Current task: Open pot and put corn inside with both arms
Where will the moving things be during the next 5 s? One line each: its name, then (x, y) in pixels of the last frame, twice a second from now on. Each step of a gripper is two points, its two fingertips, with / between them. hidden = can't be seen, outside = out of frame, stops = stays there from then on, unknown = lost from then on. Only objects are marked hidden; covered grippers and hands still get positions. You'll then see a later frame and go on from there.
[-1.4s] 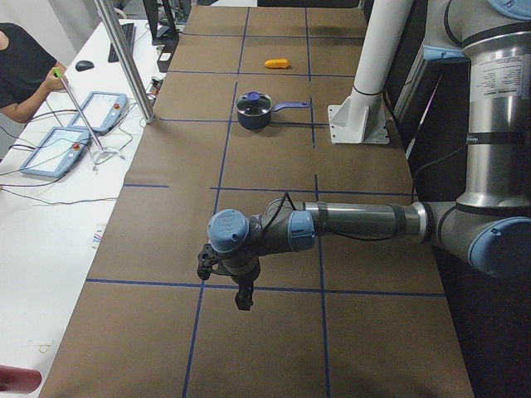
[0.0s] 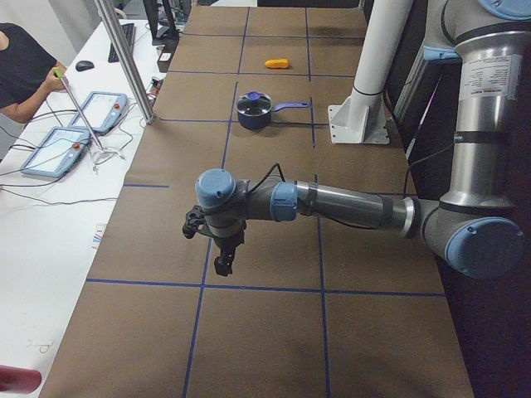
reacher stick with green handle: (85, 119) (85, 119) (85, 119) (85, 119) (90, 111) (95, 104) stops
left gripper: (222, 275)/(226, 271) (228, 226)/(231, 222) (233, 176)/(237, 172) (239, 126)/(242, 123) (245, 107)/(246, 103) (250, 94)/(250, 90) (251, 95)/(251, 91) (251, 98)/(251, 93) (251, 100)/(251, 96) (253, 99)/(253, 95) (251, 103)/(251, 100)

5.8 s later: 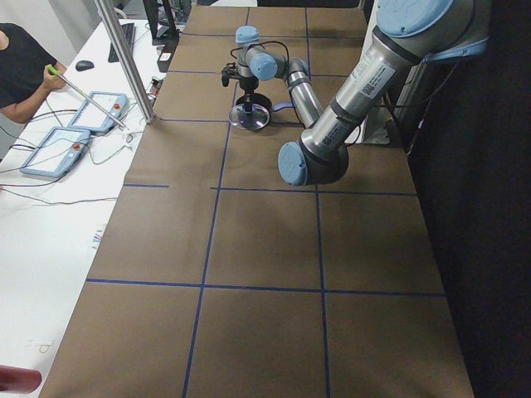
glass lid with blue knob: (250, 116) (249, 134) (249, 149) (250, 156) (251, 163) stops
reacher stick with green handle: (93, 101) (92, 100) (91, 99) (91, 99) (91, 99) (91, 99) (91, 99) (91, 98) (91, 98) (89, 104) (87, 113)
left gripper: (248, 112)/(248, 109) (248, 132)/(249, 128) (248, 147)/(249, 143) (249, 155)/(250, 150) (250, 161)/(250, 156) (249, 161)/(250, 156) (248, 161)/(249, 155) (247, 155)/(248, 150) (247, 150)/(247, 145) (246, 147)/(247, 142) (245, 145)/(247, 140)
right gripper: outside outside outside outside (253, 24)/(253, 21) (256, 34)/(256, 30) (259, 43)/(259, 40) (267, 53)/(267, 50) (274, 64)/(274, 60) stops

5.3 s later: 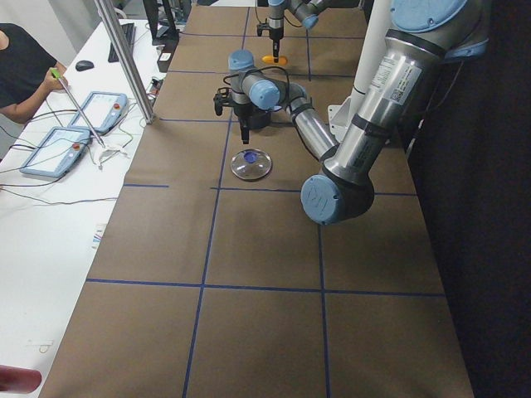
yellow corn cob: (275, 60) (268, 69) (262, 79) (256, 89) (256, 93) (256, 97) (256, 103) (255, 109) stops
left gripper: (245, 144)/(246, 139) (234, 165)/(236, 160) (224, 186)/(226, 181) (213, 207)/(216, 202) (208, 249)/(212, 244) (206, 282)/(211, 277) (214, 289)/(219, 284) (222, 297)/(227, 292) (227, 302)/(231, 297) stops
right gripper: (275, 63)/(275, 59) (269, 73)/(269, 69) (262, 83)/(262, 78) (255, 92)/(256, 88) (256, 96)/(257, 92) (256, 96)/(256, 92) (253, 89)/(253, 85) (250, 83)/(250, 79) (246, 67)/(246, 63) (241, 42)/(241, 39) outside

